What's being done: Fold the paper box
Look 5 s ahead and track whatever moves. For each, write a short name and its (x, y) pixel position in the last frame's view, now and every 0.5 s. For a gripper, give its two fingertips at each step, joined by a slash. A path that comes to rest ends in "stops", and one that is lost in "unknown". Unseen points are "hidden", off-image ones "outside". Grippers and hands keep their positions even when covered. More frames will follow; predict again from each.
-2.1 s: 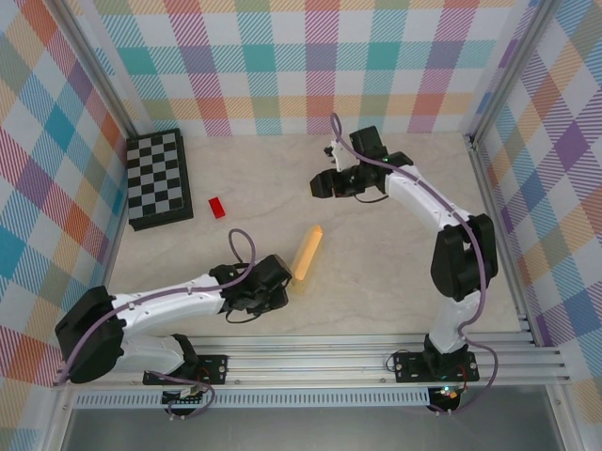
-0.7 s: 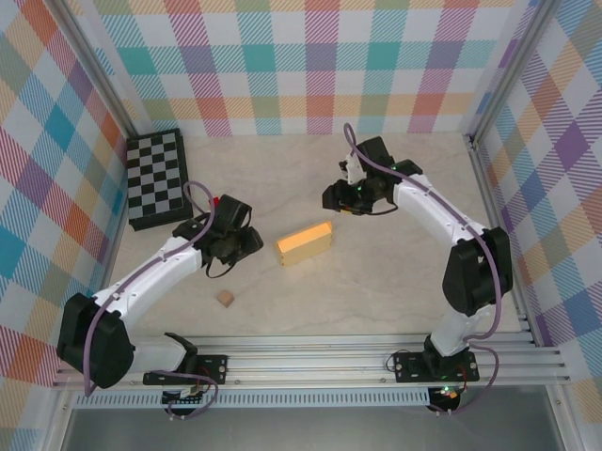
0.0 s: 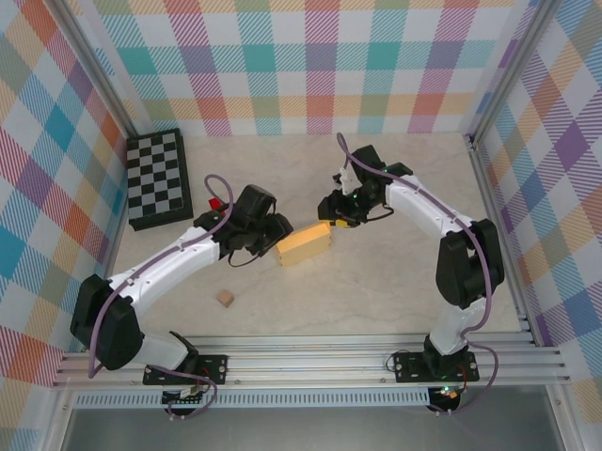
yellow paper box: (303, 243) (301, 244) (298, 246) (298, 246) (296, 248) (291, 251) (291, 253) (292, 252) (295, 250) (294, 239) (298, 226)
robot's left gripper: (274, 242)/(287, 231) (257, 239)/(275, 229) (263, 242)/(282, 233) (270, 241)/(284, 232) (269, 239)/(280, 228) (259, 237)/(274, 223) (248, 256)/(266, 242) (262, 252)/(278, 237) (269, 248)/(284, 233) (270, 246)/(279, 237) (267, 233)/(274, 228)
robot's right gripper: (318, 220)/(330, 224) (318, 221)/(330, 225) (315, 226)/(326, 229) (313, 225)/(324, 229) (314, 225)/(324, 228) (307, 230)/(319, 234) (308, 230)/(320, 234) (307, 230)/(319, 234) (311, 229)/(321, 232) (315, 231)/(322, 233) (314, 223)/(320, 224)

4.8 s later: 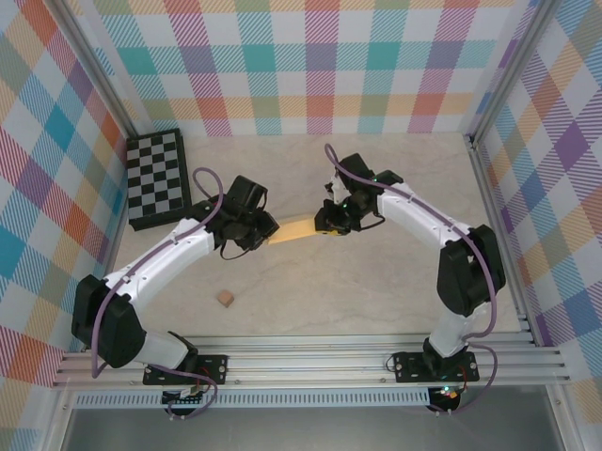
yellow paper box: (293, 229) (307, 222) (321, 215) (321, 215) (321, 215) (321, 215) (322, 213) (323, 211) (325, 209) (331, 210) (335, 212)
robot's left gripper: (268, 236)/(275, 230) (283, 228)/(289, 223) (266, 243)/(283, 230) (287, 226)/(306, 213) (278, 240)/(299, 235) (291, 241)/(313, 237) (296, 236)/(317, 233) (299, 234)/(320, 231) (285, 232)/(308, 232) (271, 212)/(293, 211) (290, 207)/(300, 207)
robot's right gripper: (315, 231)/(321, 232) (299, 236)/(305, 236) (331, 204)/(347, 204) (336, 183)/(350, 181) (343, 191)/(349, 179) (340, 187)/(343, 177) (336, 193)/(338, 185) (334, 191)/(335, 190) (350, 205)/(350, 204) (361, 198)/(361, 198) (367, 206)/(368, 206)

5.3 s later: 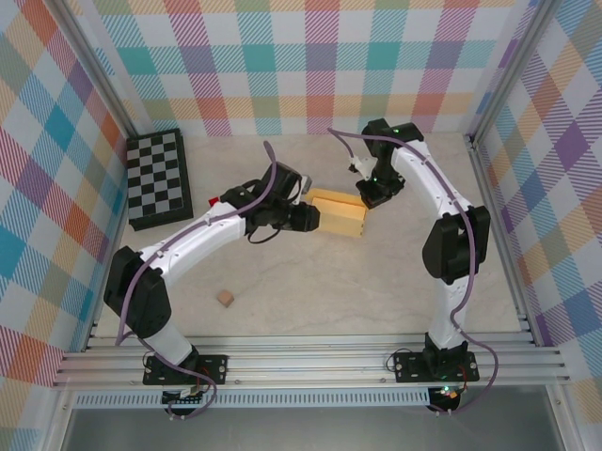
yellow paper box: (338, 213) (339, 217) (340, 217) (340, 221) (338, 223) (336, 222) (333, 222) (333, 223) (333, 223) stops
robot's left gripper: (303, 219)/(315, 220) (289, 203)/(300, 207) (306, 200)/(313, 203) (309, 200)/(316, 204) (310, 203)/(310, 203) (306, 204)/(306, 204) (308, 209)/(308, 209) (308, 209)/(308, 209) (307, 214)/(308, 214) (307, 215)/(307, 215) (305, 220)/(305, 220)
robot's right gripper: (370, 207)/(370, 206) (371, 208)/(372, 207) (372, 210)/(372, 210) (371, 213)/(372, 212) (370, 212)/(370, 212) (358, 208)/(358, 208) (361, 212)/(362, 212) (360, 211)/(361, 211) (361, 213)/(361, 213) stops

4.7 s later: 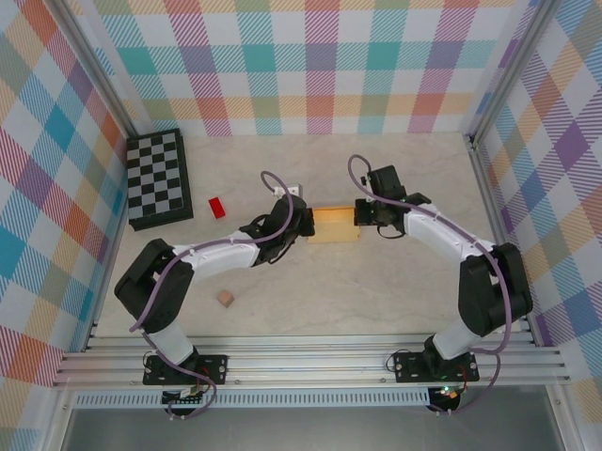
robot's left gripper: (306, 215)/(306, 215) (305, 222)/(305, 222) (296, 221)/(297, 221) (295, 222)/(296, 222) (304, 221)/(304, 221) (299, 224)/(311, 225) (295, 240)/(311, 239) (295, 234)/(311, 229) (300, 220)/(315, 213) (306, 229)/(313, 226) (302, 227)/(309, 224)
robot's right gripper: (361, 213)/(362, 213) (360, 219)/(363, 218) (364, 222)/(371, 222) (352, 193)/(357, 192) (346, 196)/(350, 195) (343, 213)/(346, 212) (346, 213)/(349, 212) stops

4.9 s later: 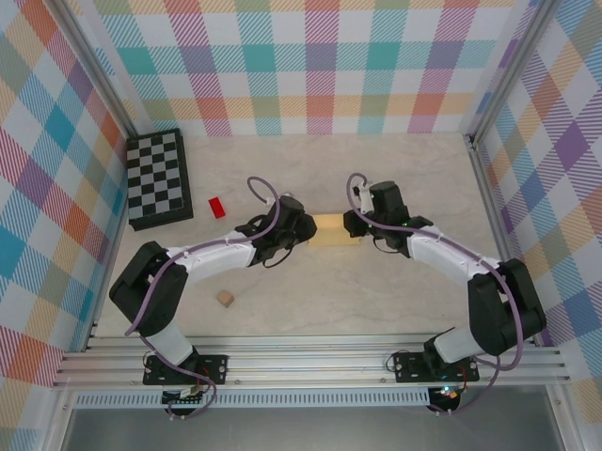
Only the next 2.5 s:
yellow paper box: (334, 230) (334, 230) (332, 229) (335, 246) (338, 256) (338, 256)
robot's left gripper: (303, 228)/(310, 225) (302, 227)/(309, 224) (302, 227)/(308, 224) (282, 253)/(289, 251) (250, 236)/(269, 231) (187, 230)/(211, 225)
robot's right gripper: (346, 218)/(349, 218) (355, 209)/(357, 209) (355, 217)/(357, 217) (362, 244)/(365, 244) (370, 228)/(383, 228) (396, 227)/(427, 228)

